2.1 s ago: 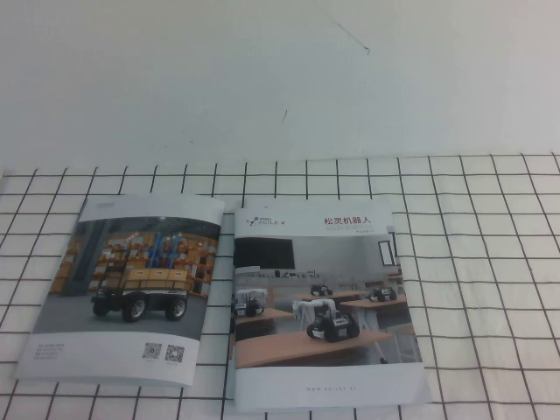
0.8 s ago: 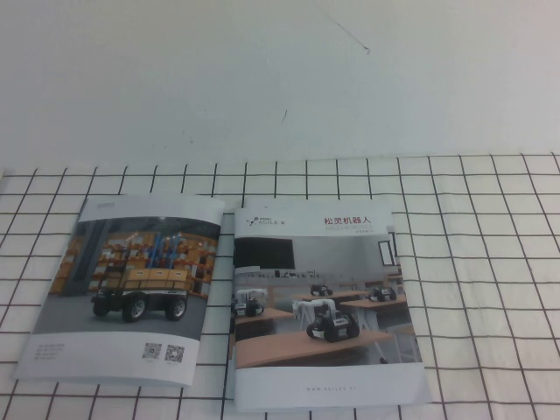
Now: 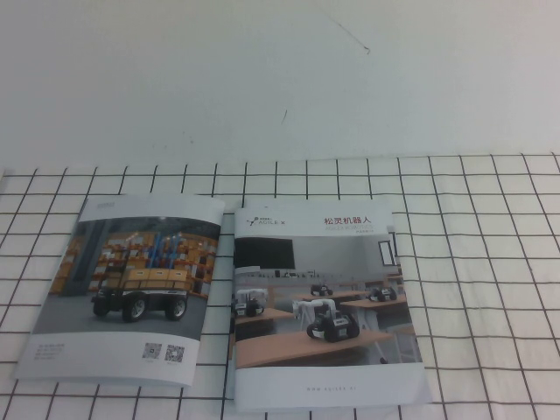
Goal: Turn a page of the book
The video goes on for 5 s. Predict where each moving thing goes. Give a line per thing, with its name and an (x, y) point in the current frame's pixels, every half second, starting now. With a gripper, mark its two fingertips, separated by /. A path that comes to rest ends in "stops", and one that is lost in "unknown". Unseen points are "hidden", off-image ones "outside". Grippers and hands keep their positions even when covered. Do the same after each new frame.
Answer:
robot's left gripper: outside outside outside outside (81, 253)/(81, 253) (169, 298)/(169, 298) (232, 293)/(232, 293) (246, 321)/(246, 321) (244, 334)/(244, 334) stops
robot's right gripper: outside outside outside outside outside outside (543, 237)/(543, 237) (493, 234)/(493, 234) (412, 287)/(428, 281) (399, 302)/(416, 297) (394, 312)/(410, 308)

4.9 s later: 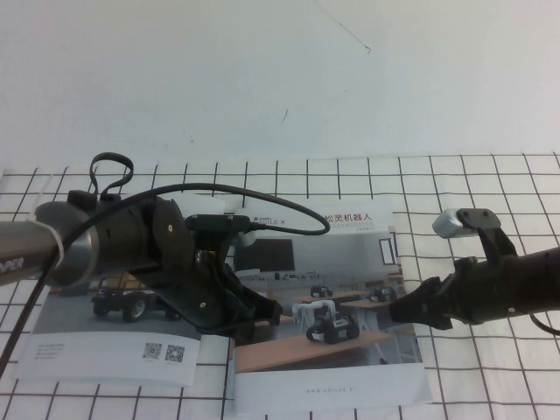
AgileX brochure with classroom robot cover: (324, 307) (323, 306) (322, 303) (322, 300) (321, 296) (319, 294) (320, 296) (318, 292) (316, 285) (314, 279) (312, 277)
robot's left gripper: (244, 334)/(244, 334) (244, 334)/(244, 334) (244, 334)/(244, 334) (243, 334)/(244, 334) (243, 334)/(244, 334) (243, 334)/(244, 334) (243, 334)/(243, 334) (211, 254)/(211, 254) (197, 240)/(197, 240) (295, 363)/(295, 363) (330, 403)/(330, 403)
robot's right gripper: (395, 312)/(411, 308) (382, 300)/(396, 297) (383, 306)/(397, 301) (356, 303)/(367, 298) (334, 307)/(345, 301) (312, 269)/(317, 263) (326, 282)/(328, 280) (316, 264)/(316, 264) (306, 235)/(306, 235) (297, 206)/(297, 206) (290, 215)/(291, 215)

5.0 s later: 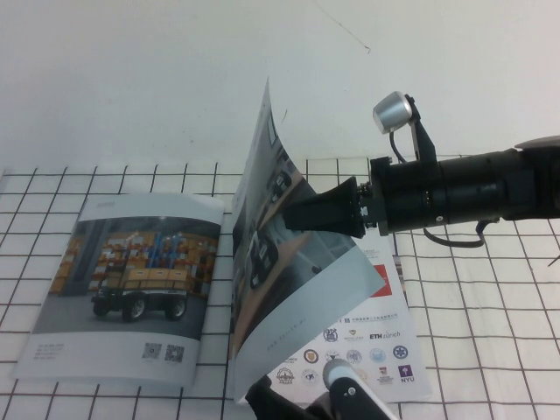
AgileX brochure with classroom robot cover: (312, 277) (312, 279) (312, 279) (312, 279) (313, 280) (314, 280) (302, 278) (246, 273) (227, 279) (235, 291) (223, 285)
robot's left gripper: (330, 403)/(330, 403) (305, 360)/(305, 360) (320, 381)/(320, 381) (295, 338)/(295, 338) (291, 335)/(291, 335) (286, 327)/(286, 327) (285, 325)/(285, 325) (238, 296)/(238, 296) (125, 299)/(125, 299) (126, 315)/(126, 315) (122, 226)/(122, 227)
robot's right gripper: (290, 215)/(291, 215) (293, 227)/(293, 227) (293, 231)/(293, 231) (293, 231)/(293, 231) (300, 243)/(304, 239) (394, 172)/(396, 169) (366, 313)/(366, 313) (362, 342)/(363, 341) (362, 343)/(362, 343) (359, 341)/(359, 341) (365, 248)/(365, 248)

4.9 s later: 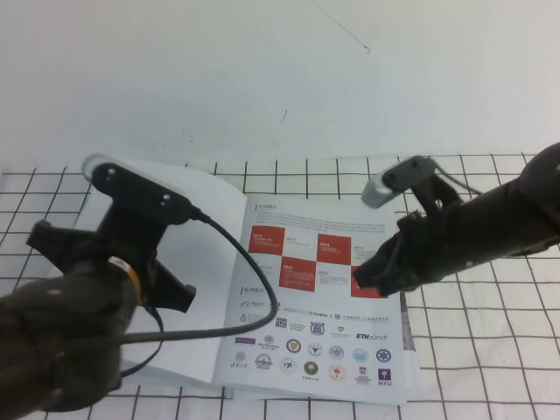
robot's left gripper: (131, 240)/(131, 240) (35, 260)/(36, 260) outside (81, 407)/(82, 407) (77, 399)/(77, 399) outside outside outside outside stops
robot's right gripper: (361, 278)/(361, 278) (447, 168)/(447, 168) outside outside outside outside outside outside outside outside outside

